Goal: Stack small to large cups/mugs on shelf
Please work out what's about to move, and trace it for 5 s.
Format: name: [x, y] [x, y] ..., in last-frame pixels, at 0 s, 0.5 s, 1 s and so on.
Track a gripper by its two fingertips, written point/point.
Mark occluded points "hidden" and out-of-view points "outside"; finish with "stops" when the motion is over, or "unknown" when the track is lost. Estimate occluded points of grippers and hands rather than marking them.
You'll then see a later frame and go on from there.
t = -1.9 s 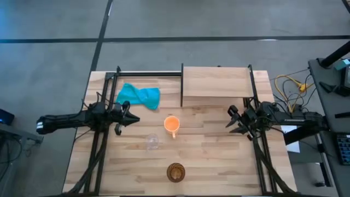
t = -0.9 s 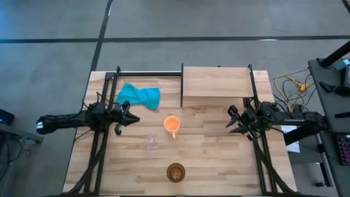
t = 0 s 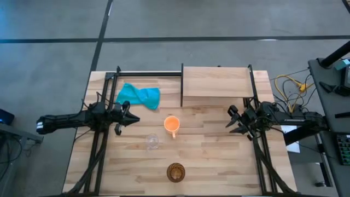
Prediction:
robot's left gripper: [141, 120]/[140, 121] [141, 120]/[140, 121] [141, 120]/[141, 120] [141, 120]/[141, 120] [140, 118]/[140, 118] [142, 119]/[142, 120] [149, 115]/[149, 116] [150, 121]/[150, 122] [152, 130]/[153, 132] [152, 130]/[153, 133] [152, 133]/[153, 136]
robot's right gripper: [229, 131]/[226, 127] [227, 127]/[224, 123] [223, 114]/[222, 111] [227, 108]/[225, 106] [219, 104]/[218, 101] [207, 105]/[207, 102] [200, 110]/[200, 108] [196, 114]/[197, 111] [196, 116]/[196, 115] stops

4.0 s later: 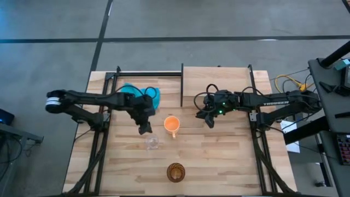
clear plastic cup: [152, 142] [152, 142] [152, 142] [153, 142] [157, 141] [162, 132] [172, 109] [186, 93] [190, 80] stops
robot's left gripper: [152, 130]/[153, 132] [152, 130]/[153, 133] [152, 133]/[153, 136] [153, 131]/[154, 134] [154, 133]/[154, 133] [156, 122]/[156, 122] [164, 98]/[164, 98] [179, 84]/[179, 84] [185, 71]/[185, 71] stops
robot's right gripper: [196, 116]/[196, 115] [196, 116]/[196, 115] [196, 116]/[196, 114] [195, 116]/[196, 114] [195, 116]/[196, 114] [195, 116]/[196, 114] [200, 110]/[200, 107] [216, 110]/[216, 108] [221, 112]/[221, 110] stops

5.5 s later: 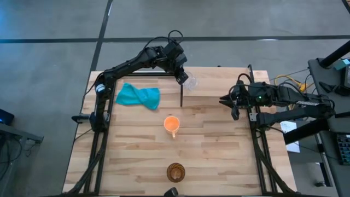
clear plastic cup: [189, 81] [190, 82] [190, 82] [190, 82] [191, 83] stops
robot's right gripper: [219, 102]/[220, 99] [215, 103]/[216, 100] [210, 95]/[211, 93] [200, 92]/[201, 90] [198, 89]/[199, 88] stops

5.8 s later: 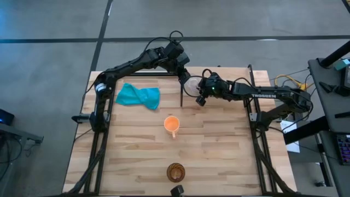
robot's left gripper: [189, 74]/[190, 75] [190, 71]/[191, 73] [191, 69]/[192, 70] [183, 69]/[183, 71] [171, 91]/[172, 92] [168, 109]/[169, 111] [168, 112]/[168, 114] [170, 112]/[170, 114] [168, 114]/[169, 116] stops
robot's right gripper: [196, 88]/[197, 86] [196, 88]/[197, 86] [200, 90]/[201, 89] [216, 87]/[217, 85] [223, 94]/[223, 93] [222, 104]/[222, 103] [222, 108]/[222, 107] [221, 108]/[222, 107] [220, 107]/[221, 106] [219, 108]/[220, 107] [218, 108]/[218, 107]

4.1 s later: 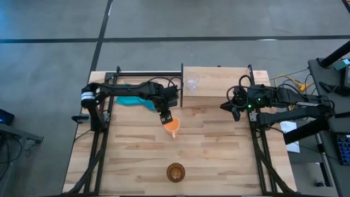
orange mug: [172, 125] [172, 125] [171, 125] [171, 125] [171, 125] [175, 123] [188, 114] [193, 106] [192, 105] stops
robot's left gripper: [168, 115]/[169, 117] [169, 116]/[170, 118] [167, 117]/[168, 119] [169, 116]/[170, 118] [170, 117]/[170, 119] [172, 117]/[172, 117] [185, 105]/[186, 105] [187, 101]/[187, 101] [187, 101]/[187, 101] [185, 100]/[185, 100] [184, 100]/[184, 100]
robot's right gripper: [220, 107]/[221, 106] [219, 108]/[219, 107] [218, 108]/[218, 107] [217, 108]/[218, 107] [217, 108]/[217, 106] [217, 108]/[217, 107] [215, 110]/[215, 109] [210, 111]/[210, 109] [208, 112]/[209, 109] [204, 117]/[204, 114] [200, 118]/[201, 113]

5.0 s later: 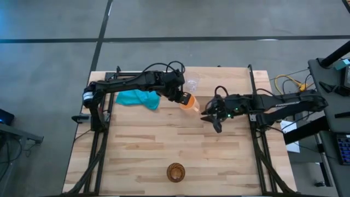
orange mug: [190, 105] [189, 106] [189, 105] [192, 103] [194, 103] [193, 104] [203, 103] [219, 96] [218, 87] [217, 82] [217, 78]
robot's left gripper: [184, 100]/[184, 100] [182, 102]/[182, 102] [183, 101]/[183, 101] [186, 100]/[186, 100] [187, 100]/[187, 100] [187, 100]/[187, 100] [187, 100]/[189, 101] [187, 99]/[189, 101] [187, 96]/[189, 98] [183, 87]/[185, 90] [178, 80]/[180, 82]
robot's right gripper: [200, 118]/[201, 113] [200, 117]/[201, 113] [203, 114]/[204, 110] [201, 113]/[202, 109] [201, 111]/[202, 108] [202, 110]/[202, 109] [203, 113]/[204, 112] [210, 107]/[210, 107] [209, 101]/[209, 101] [207, 94]/[207, 94] [207, 88]/[207, 87]

